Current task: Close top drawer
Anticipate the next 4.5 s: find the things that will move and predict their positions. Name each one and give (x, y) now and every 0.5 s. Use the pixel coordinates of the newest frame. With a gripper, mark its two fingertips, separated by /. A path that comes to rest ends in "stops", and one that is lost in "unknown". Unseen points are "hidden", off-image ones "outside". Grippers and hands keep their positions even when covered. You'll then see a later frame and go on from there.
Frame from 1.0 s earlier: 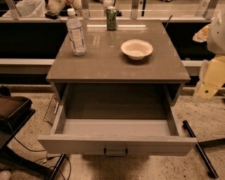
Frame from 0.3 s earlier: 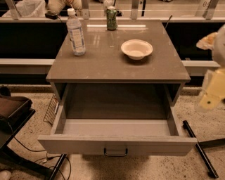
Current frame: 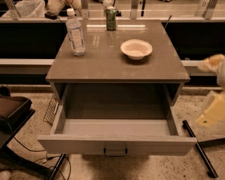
grey drawer with black handle: (117, 120) (117, 120) (117, 120) (117, 120) (117, 120) (117, 117) (117, 113) (116, 108) (116, 102) (116, 100)
robot gripper with yellow fingers: (198, 68)/(202, 63) (181, 124)/(184, 119) (168, 159)/(169, 154) (161, 163)/(163, 157) (156, 159)/(157, 153) (149, 152)/(150, 146) (142, 143)/(143, 138) (135, 132)/(137, 128) (129, 122)/(130, 117) (128, 117)/(129, 113)

